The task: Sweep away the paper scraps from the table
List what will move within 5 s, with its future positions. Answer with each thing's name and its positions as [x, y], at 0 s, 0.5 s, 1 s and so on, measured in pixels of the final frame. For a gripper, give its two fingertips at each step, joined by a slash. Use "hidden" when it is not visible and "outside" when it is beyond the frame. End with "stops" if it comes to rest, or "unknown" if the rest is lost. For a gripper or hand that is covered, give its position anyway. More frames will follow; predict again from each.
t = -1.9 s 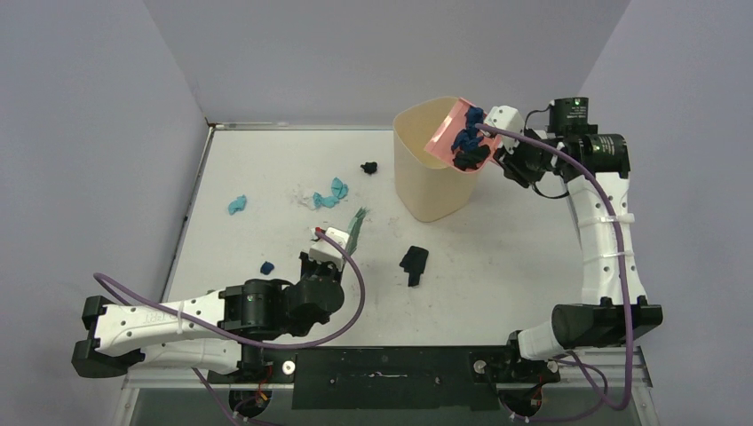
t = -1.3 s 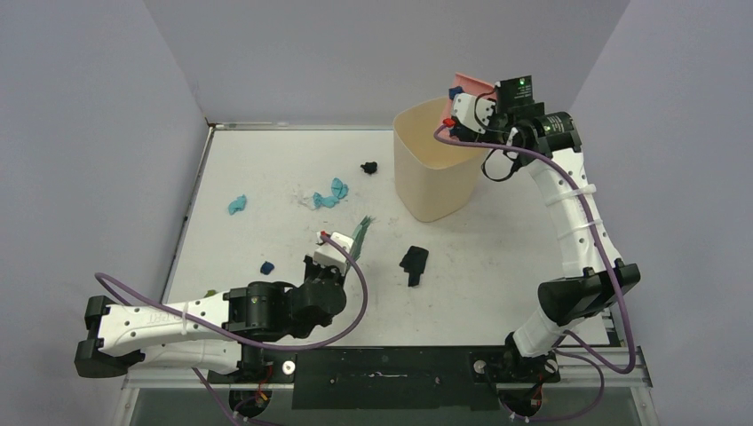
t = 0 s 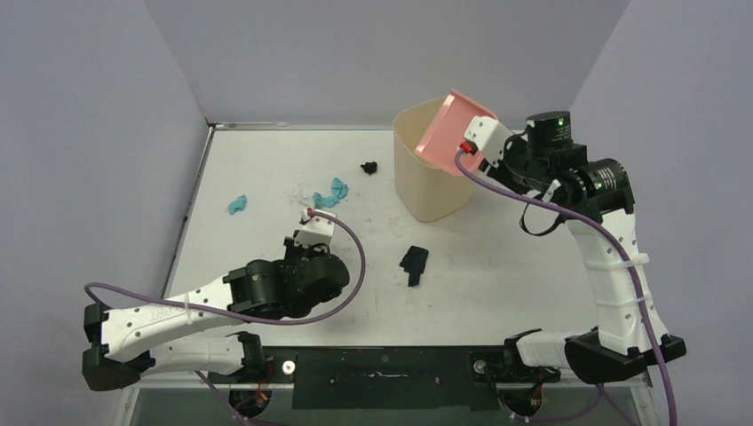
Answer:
pink dustpan: [458, 135] [452, 230] [460, 270] [466, 275] [458, 273] [440, 275] [432, 275] [427, 274] [426, 274] [428, 275] [436, 278]
green hand brush: hidden [245, 228] [262, 251] [306, 261] [348, 255] [407, 250] hidden hidden hidden [249, 268] [275, 268]
large black paper scrap: [413, 264] [413, 264] [413, 264] [413, 264] [413, 264] [430, 273] [431, 277] [428, 278] [427, 278] [429, 278] [437, 280]
small dark blue paper scrap: hidden [267, 268] [269, 269] [307, 265] [356, 265] [396, 274] stops
green paper scrap: hidden hidden hidden hidden [211, 295] [211, 295] hidden hidden hidden hidden [300, 282]
robot's left gripper: [306, 247]/[310, 248] [256, 237]/[259, 237] [252, 253]/[256, 254] [307, 251]/[310, 253] [364, 247]/[368, 249] [411, 249]/[415, 250] [395, 248]/[399, 249] [287, 242]/[291, 243] [230, 242]/[233, 242] [223, 264]/[226, 265] [273, 262]/[277, 262]
robot's right gripper: [504, 172]/[512, 161] [497, 264]/[499, 252] [503, 277]/[504, 266] [517, 286]/[518, 275] [502, 281]/[503, 271] [480, 284]/[481, 274] [470, 290]/[471, 280] [470, 287]/[471, 277] [469, 288]/[469, 278] [469, 286]/[469, 276] [478, 286]/[479, 277]

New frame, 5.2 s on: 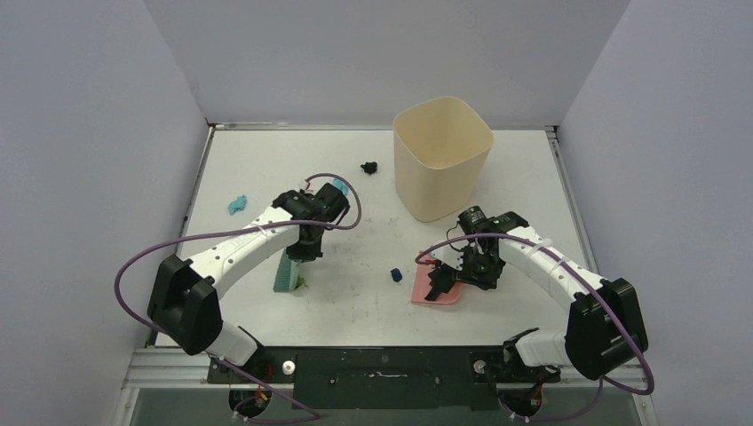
pink dustpan: [440, 279] [437, 276] [432, 275] [429, 275] [426, 274] [420, 269] [419, 268] [415, 265] [413, 266] [414, 269] [413, 274]
green hand brush: [289, 268] [372, 258] [376, 242] [386, 253] [395, 249] [362, 202] [364, 152] [364, 167] [326, 212] [302, 194] [293, 201]
large black paper scrap: [441, 281] [438, 278] [433, 278] [430, 278] [429, 276] [425, 271] [424, 271] [421, 270] [421, 271] [421, 274] [420, 278]
small dark blue paper scrap: [395, 275] [407, 273] [408, 268] [406, 272] [413, 286] [406, 280] [406, 280] [405, 278] [407, 281] [409, 286] [409, 289]
green paper scrap: [300, 282] [387, 271] [398, 263] [398, 264] [413, 273] [404, 267] [403, 267] [401, 265] [404, 270] [404, 274] [404, 278]
small black paper scrap: [369, 167] [369, 167] [369, 167] [369, 167] [369, 167] [369, 167] [369, 167] hidden hidden [325, 228] [325, 228]
long light blue paper scrap: [332, 194] [332, 194] hidden [332, 194] [332, 194] [332, 194] [332, 194] [332, 195] [314, 220] [305, 218] [306, 217]
white paper scrap: hidden [304, 198] hidden [304, 198] [304, 198] hidden [304, 198] [304, 198] hidden hidden [299, 229]
robot's left gripper: [299, 259]/[303, 260] [367, 251]/[370, 251] [358, 235]/[361, 235] [383, 250]/[386, 250] [390, 247]/[394, 248] [353, 194]/[357, 195] [356, 150]/[359, 149] [352, 164]/[354, 162] [312, 219]/[315, 216] [295, 204]/[298, 202] [287, 189]/[291, 189]
robot's right gripper: [483, 287]/[484, 277] [484, 287]/[485, 278] [476, 286]/[476, 276] [473, 288]/[474, 278] [469, 290]/[471, 281] [461, 288]/[463, 279] [458, 291]/[461, 282] stops

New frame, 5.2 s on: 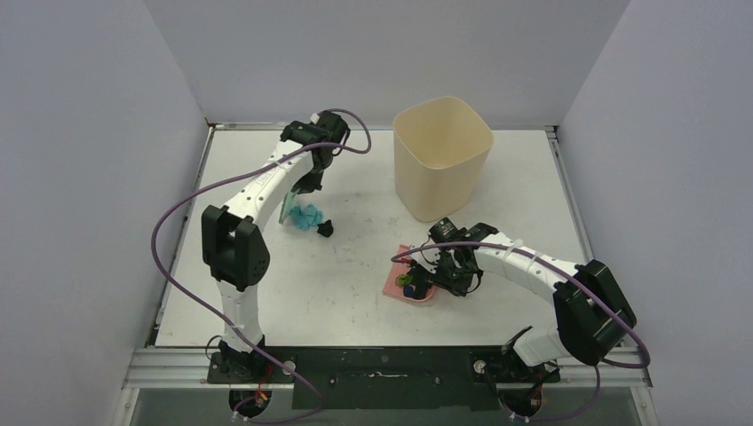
pink dustpan: [413, 275] [412, 273] [411, 273] [411, 272] [409, 270] [403, 259] [394, 243] [388, 225] [382, 198] [398, 145] [440, 108]
green hand brush: [289, 204] [306, 211] [332, 231] [367, 245] [377, 241] [348, 240] [312, 246] [300, 236] [292, 222] stops
large black paper scrap: [420, 280] [419, 278] [419, 278] [420, 278] [418, 277] [412, 265] [405, 251] [397, 233] [391, 205] [409, 153] [440, 124]
small dark blue paper scrap: [409, 291] [407, 288] [408, 288] [413, 290] [414, 288] [409, 278] [404, 266] [398, 249] [391, 224] [403, 175] [432, 135]
green paper scrap: [404, 280] [401, 278] [402, 278] [408, 280] [409, 279] [405, 269] [400, 256] [393, 239] [387, 212] [402, 160] [435, 124]
small black paper scrap: [325, 228] [326, 229] [345, 247] [382, 271] [397, 278] [393, 268] [387, 255] [380, 238] [373, 212] [387, 160] [422, 124]
long light blue paper scrap: [306, 217] [317, 218] [341, 235] [380, 258] [395, 263] [389, 250] [383, 237] [376, 219] [370, 191] [390, 135] [431, 97]
white paper scrap: [299, 229] [307, 234] [332, 253] hidden hidden hidden [376, 253] stops
robot's left gripper: [293, 190]/[297, 191] [311, 200]/[314, 201] [343, 221]/[346, 223] [372, 238]/[375, 239] [367, 232]/[371, 233] [312, 216]/[317, 216] [298, 248]/[302, 248] [292, 247]/[295, 247] [279, 237]/[283, 237] stops
robot's right gripper: [456, 293]/[458, 284] [453, 291]/[456, 279] [456, 290]/[458, 281] [454, 290]/[456, 281] [450, 288]/[452, 279] [443, 279]/[445, 269] [441, 262]/[443, 252] [439, 247]/[441, 236] [429, 225]/[432, 215] [441, 178]/[447, 169] [477, 150]/[486, 142]

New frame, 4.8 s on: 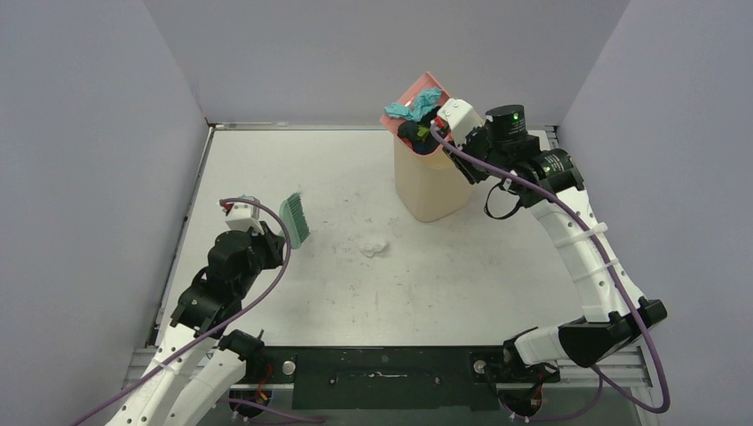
pink dustpan: [422, 115] [464, 99] [486, 96] [503, 86] [498, 95] [493, 94] [453, 128] [414, 257] [439, 277] [455, 283] [447, 277]
green hand brush: [292, 224] [294, 226] [295, 226] [296, 226] [296, 226] [296, 226] [269, 215] [217, 188] [240, 190] [285, 215] [353, 227]
large black paper scrap: [428, 129] [454, 118] hidden hidden hidden hidden hidden hidden hidden hidden hidden
small dark blue paper scrap: [421, 146] [445, 121] hidden hidden hidden hidden hidden hidden hidden hidden hidden
green paper scrap: [421, 132] [452, 115] hidden hidden hidden hidden hidden hidden hidden hidden hidden
small black paper scrap: [407, 131] [441, 115] hidden hidden hidden hidden hidden hidden hidden hidden hidden
long light blue paper scrap: [414, 106] [452, 87] [465, 90] [465, 93] [433, 157] hidden hidden hidden hidden hidden hidden
small light blue paper scrap: [238, 205] hidden hidden hidden hidden hidden hidden hidden hidden [297, 223] [356, 247]
robot's left gripper: [280, 238]/[283, 237] [281, 238]/[285, 238] [282, 239]/[286, 238] [283, 239]/[287, 239] [283, 239]/[287, 239] [283, 239]/[287, 239] [250, 221]/[254, 220] [223, 193]/[227, 192] [248, 198]/[251, 199] [291, 203]/[294, 205] [349, 225]/[352, 227]
robot's right gripper: [459, 163]/[467, 154] [499, 145]/[507, 136] [527, 130]/[534, 120] [539, 116]/[542, 104] [537, 120]/[539, 108] [531, 123]/[535, 111] [473, 183]/[477, 172] [469, 274]/[469, 263] [492, 287]/[493, 276] [505, 294]/[506, 283] [491, 287]/[492, 277]

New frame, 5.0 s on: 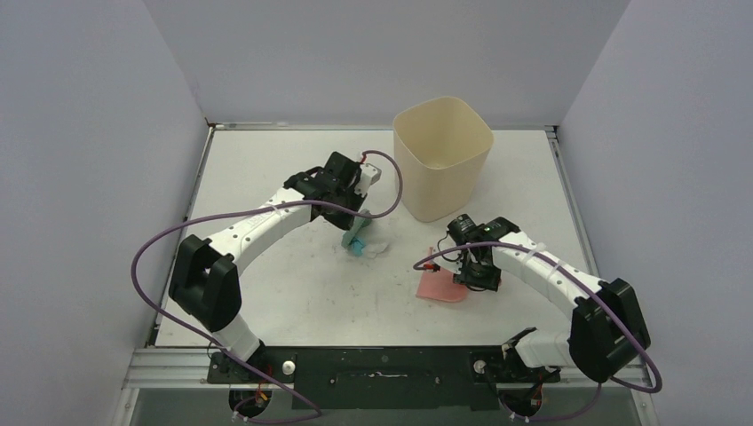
pink dustpan: [447, 277] [425, 275] [418, 278] [423, 279] [429, 277] [432, 281] [435, 279] [444, 266] [445, 286] [441, 283] [433, 274]
green hand brush: [354, 227] [382, 241] [380, 234] [333, 251] [337, 259] [346, 264] [352, 266] [357, 268] [371, 266] [410, 268] [390, 245]
small light blue paper scrap: [356, 247] [384, 271] [389, 278] [392, 278] [396, 279] [397, 280] [398, 280] [398, 278] [398, 278] [452, 290] [452, 274]
white paper scrap: [375, 247] [399, 275] [416, 286] [423, 289] [431, 289] [434, 294] [435, 292] [444, 279] [440, 297] [440, 292] [435, 286]
robot's left gripper: [349, 224]/[352, 226] [372, 239]/[375, 240] [359, 222]/[362, 222] [323, 247]/[327, 248] [330, 257]/[333, 258] [336, 261]/[340, 261] [340, 262]/[344, 262] [345, 263]/[348, 264] [364, 261]/[367, 262] [399, 262]/[403, 262] [372, 239]/[376, 240]
robot's right gripper: [491, 287]/[493, 277] [468, 288]/[469, 279] [459, 289]/[461, 279] [469, 289]/[471, 280] [477, 296]/[479, 286] [478, 296]/[481, 276] [480, 296]/[482, 286] [491, 277]/[492, 267] [493, 292]/[493, 282] [489, 294]/[491, 285] [480, 291]/[482, 282]

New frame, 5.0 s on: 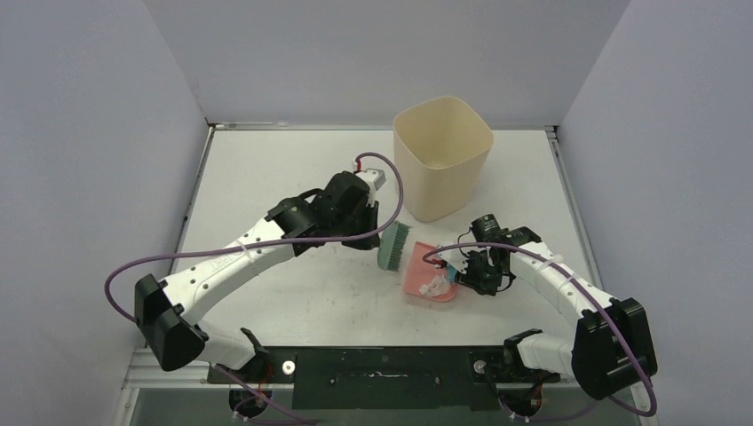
pink dustpan: [433, 274] [429, 248] [422, 176] [457, 101] [481, 95] [489, 100] [475, 127] [442, 223] [437, 247] [481, 232] [494, 233]
green hand brush: [389, 245] [320, 240] [303, 232] [306, 235] [306, 235] [306, 235] [307, 236] [308, 233] [323, 229] [332, 240] [346, 246]
small light blue paper scrap: [452, 274] [449, 253] [441, 189] hidden hidden hidden hidden hidden hidden hidden hidden
white paper scrap: [435, 286] [431, 263] [422, 196] [445, 127] hidden hidden hidden hidden hidden hidden hidden
robot's left gripper: [375, 241]/[378, 242] [306, 242]/[309, 243] [291, 240]/[295, 240] [294, 242]/[297, 242] [294, 242]/[298, 242] [294, 242]/[298, 242] [295, 243]/[299, 243] [296, 241]/[299, 242] [304, 238]/[307, 237] [316, 255]/[318, 254] [333, 259]/[335, 257]
robot's right gripper: [480, 291]/[482, 282] [477, 277]/[479, 268] [463, 215]/[468, 205] [489, 144]/[498, 135] [529, 122]/[533, 111] [538, 117]/[539, 105] [526, 110]/[533, 98] [488, 236]/[489, 225] [485, 277]/[488, 267] [515, 270]/[523, 264] [517, 274]/[525, 270]

